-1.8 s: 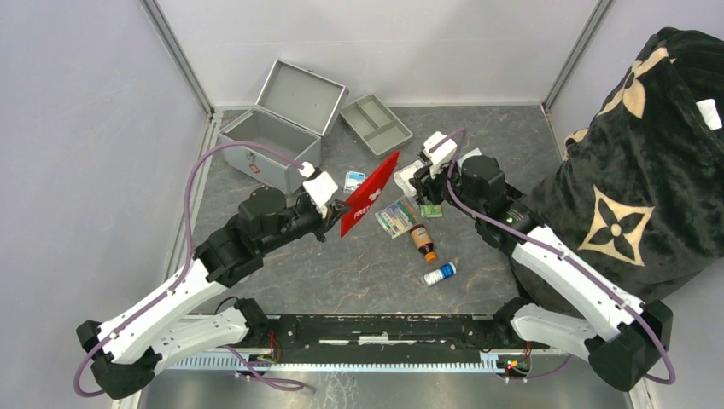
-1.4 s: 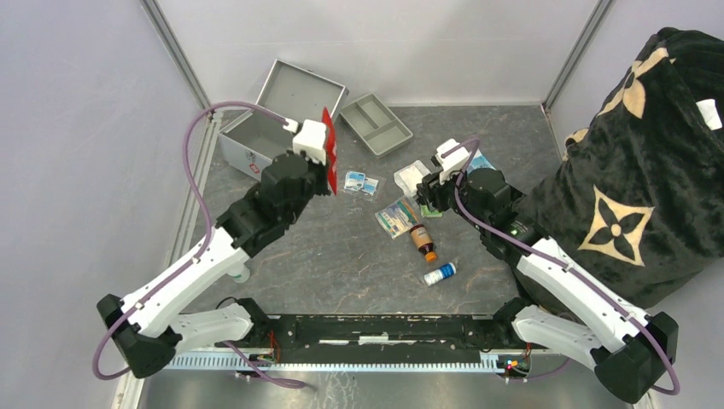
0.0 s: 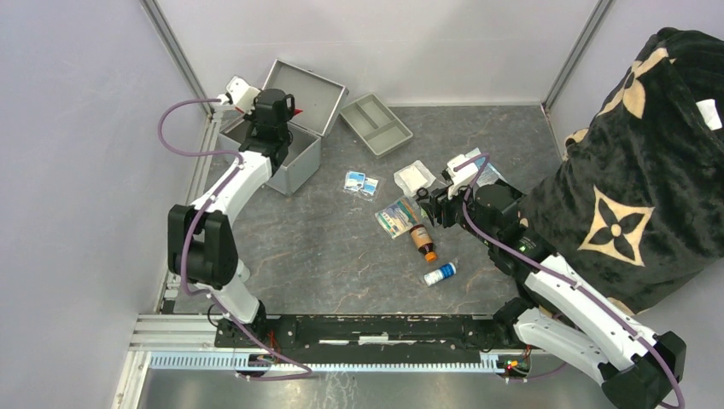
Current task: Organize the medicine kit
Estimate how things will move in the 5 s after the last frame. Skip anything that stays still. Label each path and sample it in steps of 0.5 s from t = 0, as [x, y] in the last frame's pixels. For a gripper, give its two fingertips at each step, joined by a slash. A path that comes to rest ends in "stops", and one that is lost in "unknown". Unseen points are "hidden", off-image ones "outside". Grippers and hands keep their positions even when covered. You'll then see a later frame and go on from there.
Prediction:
red first aid pouch: [271, 113] [264, 128] [258, 138] [255, 144] hidden hidden [271, 159] [271, 160] [271, 162] [270, 165] [271, 170]
grey metal medicine case: [282, 127] [279, 128] [278, 130] [278, 130] [278, 130] [278, 130] [278, 130] [278, 130] [278, 130] [277, 132] [271, 137]
robot's left gripper: [273, 103]/[273, 103] [274, 116]/[274, 116] [262, 117]/[262, 117] [252, 114]/[252, 114] [263, 141]/[266, 131] [273, 150]/[280, 126] [268, 146]/[276, 118] [292, 128]/[317, 120] [292, 161]/[315, 163] [295, 168]/[303, 169] [299, 170]/[304, 170]

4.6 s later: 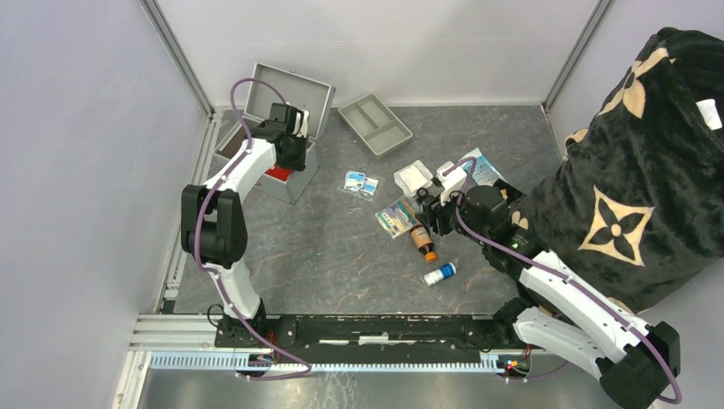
red first aid pouch: [270, 166] [271, 172] [270, 184] [268, 198] stops
grey metal medicine case: [276, 132] [269, 139] [261, 152] [253, 166] stops
small blue and white wipes packet: [361, 184] [361, 184] [361, 184] [361, 184] [361, 184] [361, 184] [361, 184] [361, 184] [362, 184] [368, 188] [343, 156]
robot's left gripper: [296, 168]/[302, 169] [301, 170]/[307, 170] [304, 175]/[310, 172] [307, 175]/[311, 172] [286, 168]/[306, 156] [276, 166]/[299, 158] [278, 172]/[301, 167] [278, 172]/[301, 166] [278, 172]/[301, 166] [278, 172]/[301, 166] [261, 159]/[285, 151]
robot's right gripper: [416, 214]/[430, 203] [415, 214]/[429, 204] [414, 215]/[428, 204] [414, 214]/[429, 204] [416, 206]/[432, 198] [400, 192]/[419, 187] [374, 178]/[391, 178] [367, 181]/[384, 180] [372, 185]/[378, 184] [382, 184]/[382, 184] [349, 150]/[349, 150]

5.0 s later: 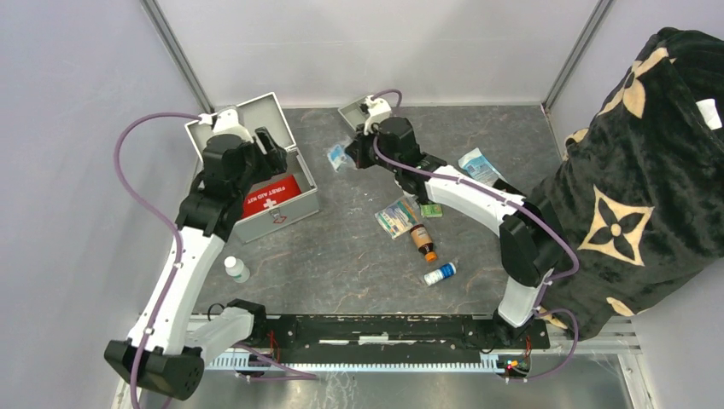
small blue and white wipes packet: [342, 154] [281, 179] [269, 201] [269, 201] [269, 201] [269, 201] [269, 201] [269, 201] [269, 201] [269, 201] hidden
white gauze packet: hidden [414, 179] [414, 179] [414, 179] [414, 179] [414, 178] [411, 170] [376, 145] [310, 159] [279, 185] hidden
robot's left gripper: [259, 158]/[283, 150] [234, 161]/[261, 150] [237, 161]/[263, 150] [258, 165]/[283, 157] [263, 165]/[288, 157] [264, 165]/[289, 158] [266, 166]/[291, 158] [261, 166]/[286, 157] [232, 168]/[259, 155] [233, 170]/[260, 156] [259, 168]/[284, 160]
robot's right gripper: [346, 149]/[346, 149] [271, 165]/[276, 162] [344, 146]/[353, 142] [423, 157]/[440, 155] [421, 181]/[437, 179] [420, 178]/[430, 177] [426, 173]/[426, 173] [387, 144]/[387, 144] [311, 154]/[311, 154] [284, 166]/[289, 163] [346, 149]/[356, 144]

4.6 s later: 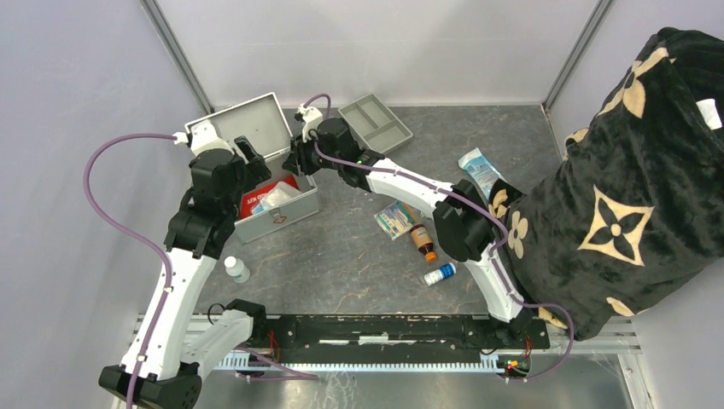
clear bag of colourful bandages: [397, 217] [397, 217] [397, 217] [397, 218] [397, 218] [398, 219] [399, 219] [399, 219] [399, 219] [387, 200] [360, 162]
robot's left gripper: [233, 170]/[260, 157] [275, 170]/[300, 164] [353, 187]/[375, 192] [376, 212]/[394, 218] [378, 215]/[388, 219] [381, 215]/[381, 215] [383, 190]/[385, 191] [384, 204]/[403, 213] [380, 215]/[399, 225] [387, 219]/[387, 219] [365, 176]/[365, 176]
robot's right gripper: [284, 165]/[290, 161] [380, 146]/[391, 143] [456, 184]/[474, 182] [453, 201]/[471, 199] [453, 204]/[471, 201] [453, 204]/[470, 202] [452, 206]/[469, 203] stops

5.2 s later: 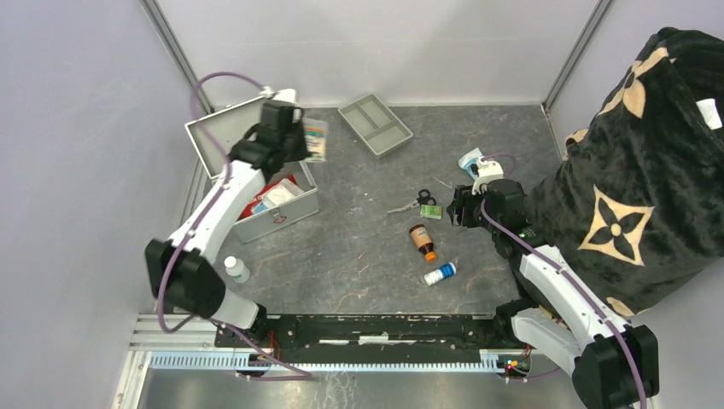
clear bag of colourful bandages: [311, 140] [290, 175] [288, 183] hidden [292, 183] stops
brown bottle with orange cap: [423, 242] [423, 242] [423, 242] [423, 242] [423, 242] [423, 242] [421, 242] [418, 242] [398, 213] [321, 170] [285, 180]
robot's left gripper: [308, 149]/[308, 149] [282, 177]/[282, 177] [268, 177]/[286, 171] [330, 175]/[353, 173] [382, 214]/[410, 211] [402, 235]/[430, 232] [409, 241]/[433, 239] [413, 240]/[428, 240] [391, 210]/[406, 209] [315, 167]/[329, 162] [273, 174]/[288, 168]
robot's right gripper: [447, 209]/[464, 206] [443, 209]/[460, 206] [443, 209]/[460, 206] [453, 209]/[472, 209] [475, 198]/[499, 202] [477, 200]/[501, 205] [478, 203]/[501, 207] [478, 203]/[501, 207] [473, 206]/[496, 209] [469, 206]/[492, 210] [466, 206]/[489, 208]

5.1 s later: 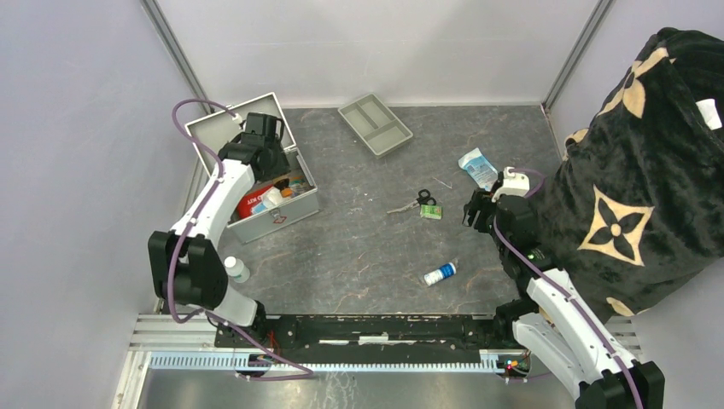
brown bottle with orange cap: [278, 182] [260, 191] [251, 199] [252, 200] [252, 200] [252, 200] [252, 200] [252, 200] [252, 200] [252, 200] hidden
clear bottle with white cap: [236, 269] [236, 269] [236, 269] [236, 269] [236, 269] [236, 269] [236, 269] [236, 269] [237, 266] [241, 264] [251, 256]
robot's left gripper: [270, 176]/[284, 171] [250, 189]/[266, 185] [241, 193]/[267, 186] [219, 202]/[249, 182] [217, 228]/[244, 203] [222, 258]/[246, 230] [223, 272]/[240, 246] [222, 269]/[233, 248] [224, 261]/[231, 248] [232, 265]/[244, 245] [252, 256]/[261, 244]
robot's right gripper: [466, 206]/[489, 208] [462, 206]/[485, 208] [458, 206]/[481, 207] [452, 204]/[474, 204] [458, 194]/[481, 195] stops

